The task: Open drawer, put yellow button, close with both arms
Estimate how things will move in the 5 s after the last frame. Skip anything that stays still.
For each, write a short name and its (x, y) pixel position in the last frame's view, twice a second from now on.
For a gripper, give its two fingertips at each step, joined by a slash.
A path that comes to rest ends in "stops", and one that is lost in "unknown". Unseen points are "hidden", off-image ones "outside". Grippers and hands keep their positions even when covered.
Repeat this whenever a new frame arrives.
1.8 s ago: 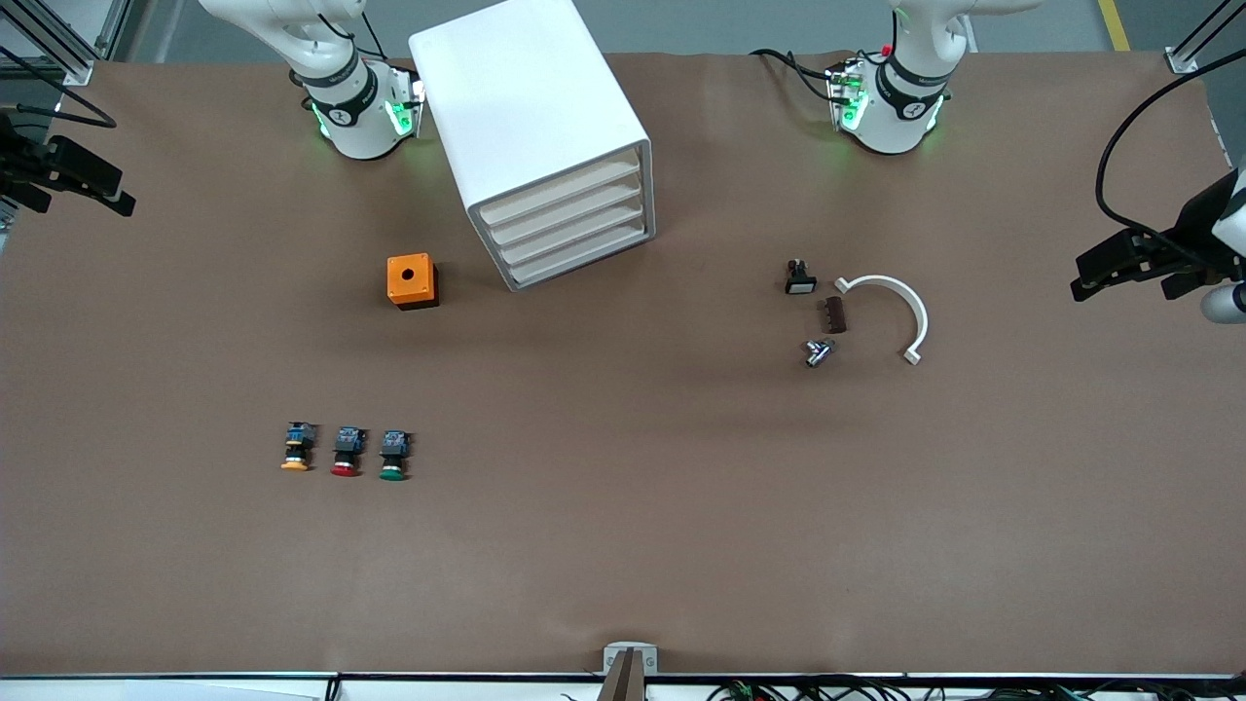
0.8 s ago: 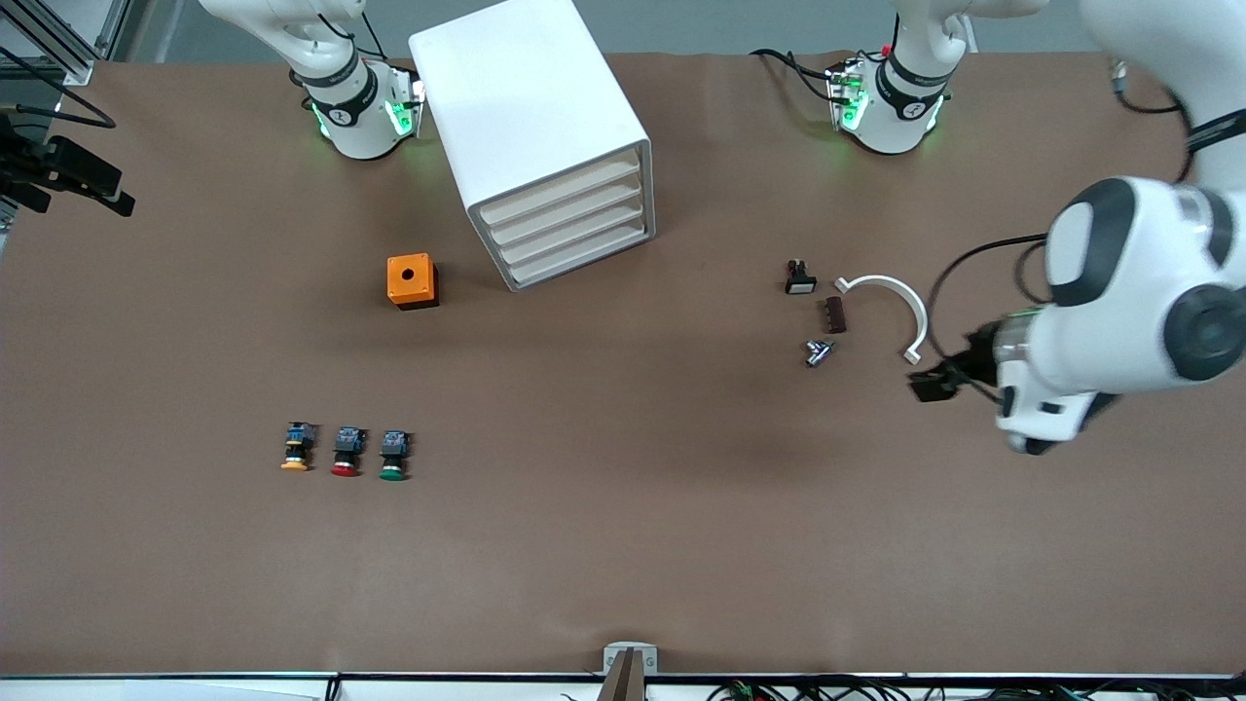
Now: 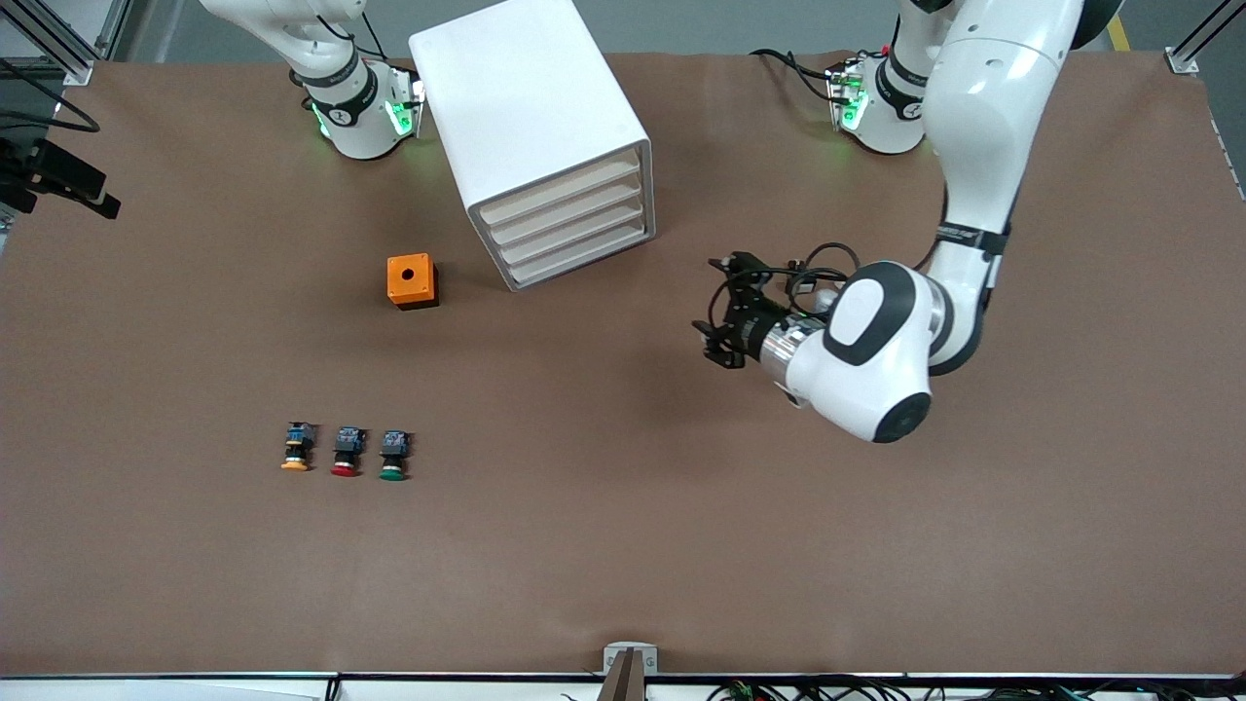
yellow push button: (298, 446) (298, 446) (298, 446) (298, 446) (298, 446) (298, 446) (295, 445) (288, 439) (332, 391) (458, 303) (584, 214)
white drawer: (535, 128) (535, 128) (535, 128) (535, 128) (535, 128) (535, 128) (550, 159) (565, 192) (572, 209) stops
robot's left gripper: (696, 319)/(711, 263) (634, 274)/(642, 224) (611, 225)/(614, 192) (610, 191)/(612, 165) (605, 168)/(606, 158) (606, 166)/(606, 161) (621, 191)/(622, 186) (638, 218)/(639, 214) (651, 237)/(652, 231) (657, 252)/(661, 235) (674, 299)/(694, 256)
robot's right gripper: (38, 207)/(116, 212) (76, 274)/(148, 279) (114, 355)/(181, 362) (192, 419)/(249, 428) (241, 436)/(293, 445) (261, 433)/(310, 441) (274, 433)/(311, 438) (284, 432)/(302, 435) (324, 373)/(342, 380) (466, 258)/(482, 271) (590, 198)/(603, 214)

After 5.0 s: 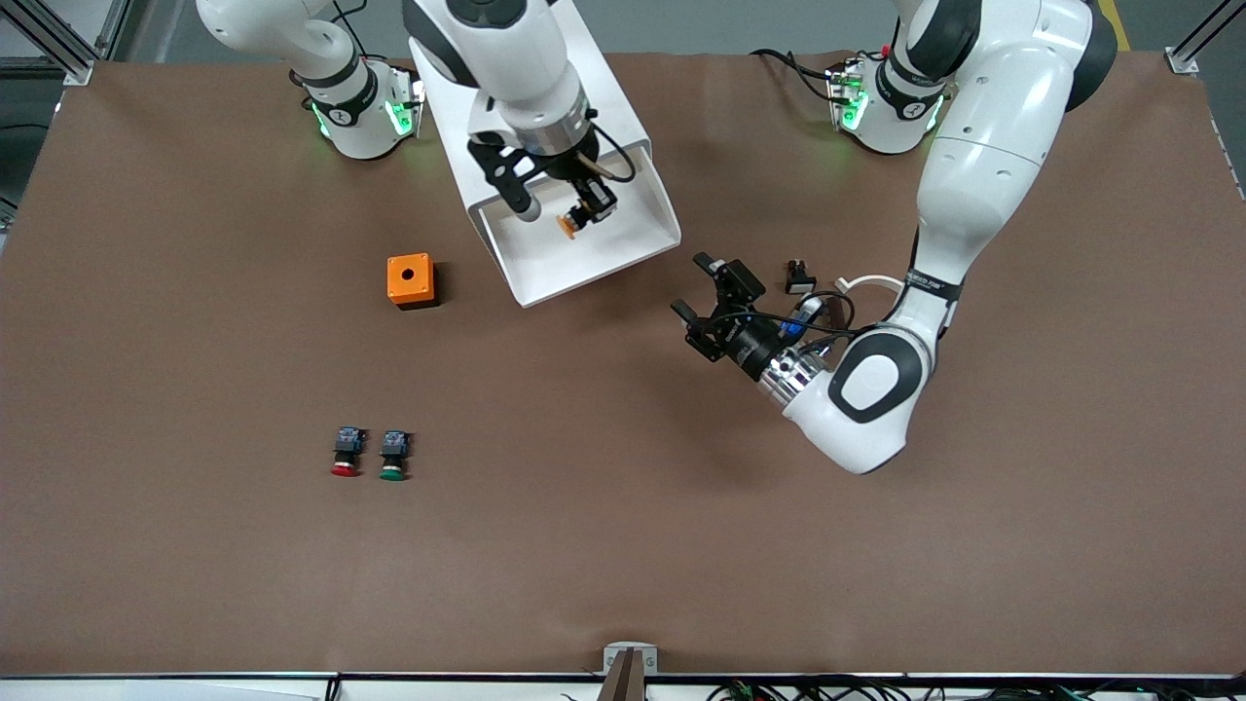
yellow push button: (584, 214) (611, 230) (609, 232) (609, 232) (609, 232) (609, 232) hidden hidden hidden hidden hidden
white drawer: (572, 212) (572, 212) (572, 212) (572, 212) (572, 212) (572, 212) (572, 212) (562, 189) (539, 136) stops
robot's left gripper: (674, 299)/(694, 256) (686, 319)/(721, 270) (706, 345)/(746, 298) (723, 372)/(766, 328) (719, 383)/(765, 341) (683, 368)/(731, 331) (624, 330)/(674, 298) (577, 291)/(627, 262) (551, 253)/(600, 225) (542, 232)/(589, 203) (551, 242)/(596, 211)
robot's right gripper: (590, 198)/(603, 214) (616, 213)/(626, 229) (594, 206)/(626, 248) (453, 264)/(508, 294) (254, 305)/(320, 316) (121, 301)/(194, 307) (101, 291)/(172, 299) (89, 291)/(161, 300) (40, 290)/(117, 301) (41, 261)/(119, 270) (26, 225)/(103, 234)

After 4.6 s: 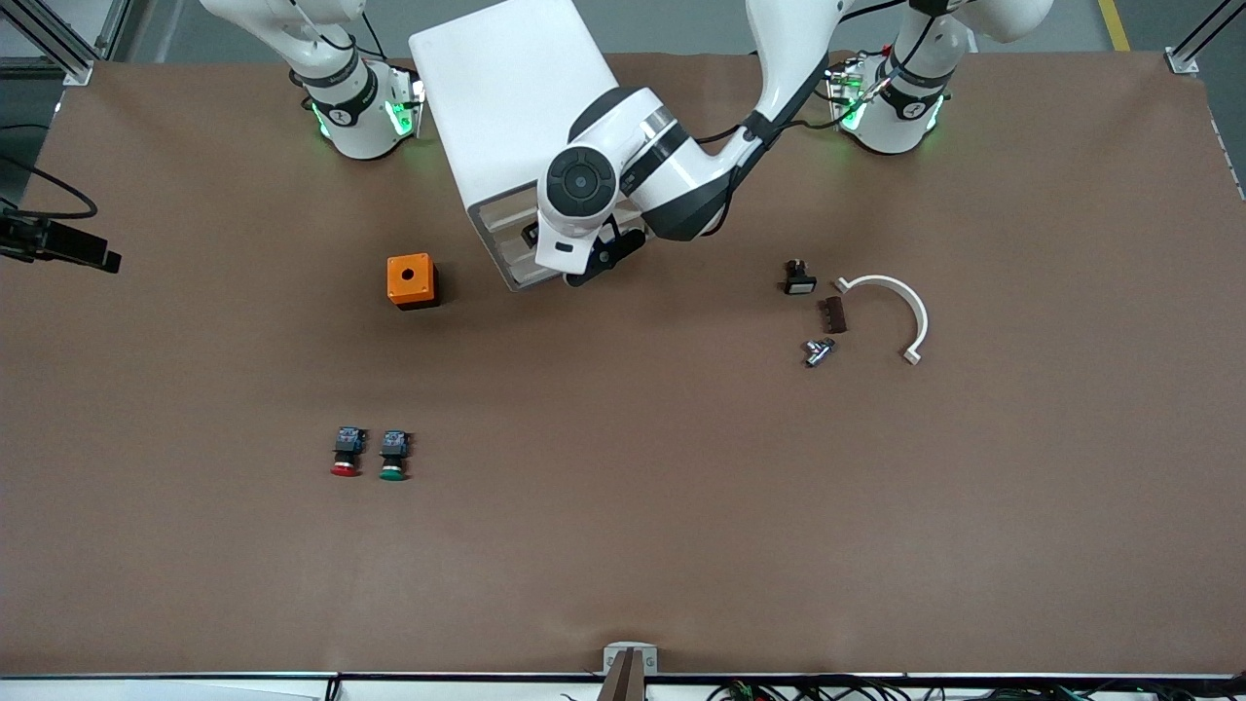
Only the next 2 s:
robot's left gripper: (543, 232)/(589, 202) (570, 268)/(616, 236) (726, 317)/(779, 275) (960, 272)/(1027, 246) (1074, 244)/(1149, 238)
robot's right gripper: (37, 254)/(115, 263) (31, 211)/(109, 218) (45, 203)/(124, 208) (40, 206)/(119, 211) (28, 212)/(111, 218)

